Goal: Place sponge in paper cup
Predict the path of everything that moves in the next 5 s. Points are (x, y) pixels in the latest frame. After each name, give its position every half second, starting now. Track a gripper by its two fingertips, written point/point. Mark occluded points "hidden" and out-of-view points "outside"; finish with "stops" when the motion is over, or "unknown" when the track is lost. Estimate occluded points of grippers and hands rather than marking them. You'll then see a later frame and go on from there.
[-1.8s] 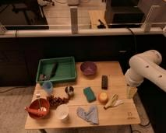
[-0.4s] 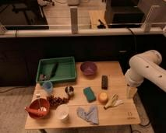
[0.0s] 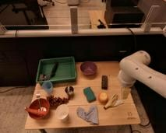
robot's right gripper: (123, 96)/(117, 77) (118, 97)/(110, 79) (112, 97)/(103, 80) (108, 96)/(97, 80) (105, 96)/(93, 81) (103, 96)/(90, 82) (100, 96)/(88, 82) (98, 97)/(86, 84) (97, 97)/(85, 85) (97, 99)/(85, 87) (97, 99)/(84, 87)

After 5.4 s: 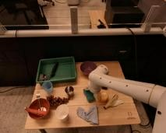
green and blue sponge: (89, 95) (89, 93) (89, 92) (89, 91) (89, 91) (89, 91) (90, 91) stops

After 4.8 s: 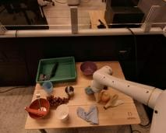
robot's right gripper: (96, 99)/(86, 86) (96, 99)/(87, 86) (96, 99)/(87, 86) (96, 98)/(87, 86) (96, 98)/(87, 86) (96, 98)/(88, 86) (96, 98)/(88, 86) (95, 97)/(89, 87) (96, 98)/(89, 87) (95, 97)/(89, 87) (94, 95)/(90, 89)

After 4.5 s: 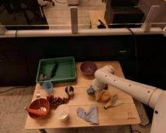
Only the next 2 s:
green and blue sponge: (92, 91) (91, 91) (91, 92) (89, 89) (87, 89)
robot's right gripper: (95, 97)/(89, 87) (94, 95)/(90, 89) (91, 93)/(90, 91) (90, 90)/(89, 89) (88, 90)/(86, 89)

